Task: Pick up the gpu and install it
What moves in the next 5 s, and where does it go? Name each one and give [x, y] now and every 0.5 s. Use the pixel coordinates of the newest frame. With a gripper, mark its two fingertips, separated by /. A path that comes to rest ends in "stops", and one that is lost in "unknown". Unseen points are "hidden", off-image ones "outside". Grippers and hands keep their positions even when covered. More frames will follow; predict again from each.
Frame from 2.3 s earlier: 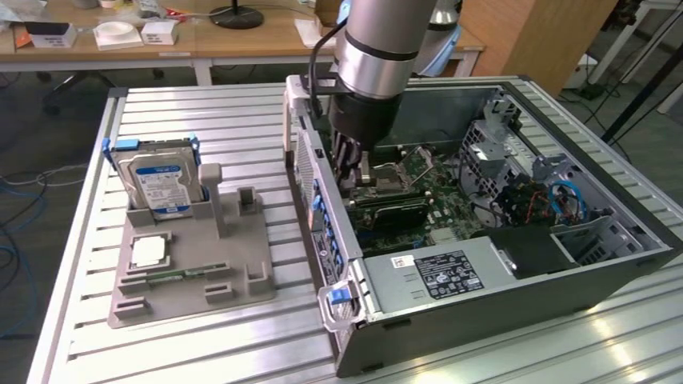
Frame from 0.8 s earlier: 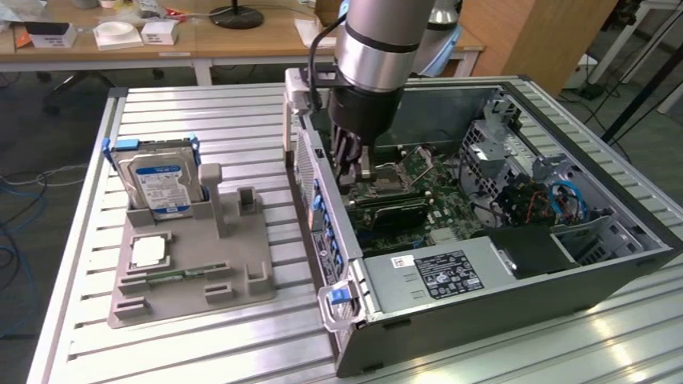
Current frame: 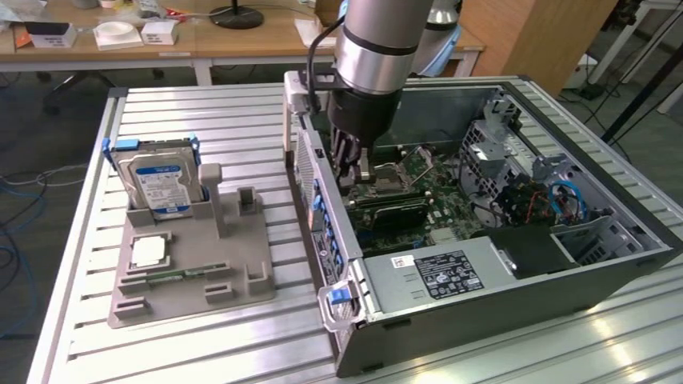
gripper: [339, 194]/[339, 194] [339, 194]/[339, 194] [339, 193]/[339, 193] [339, 192]/[339, 193] [338, 194]/[338, 194] [339, 194]/[339, 195] [341, 194]/[341, 194] [345, 194]/[345, 194] [350, 196]/[350, 196] [356, 198]/[356, 199] [364, 199]/[364, 200]

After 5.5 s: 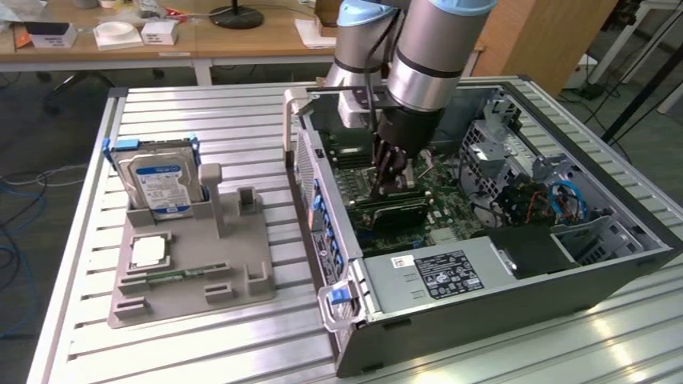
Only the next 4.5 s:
gripper: [377, 199]/[377, 199] [386, 200]/[386, 200] [387, 201]/[387, 201] [392, 203]/[392, 203] stops

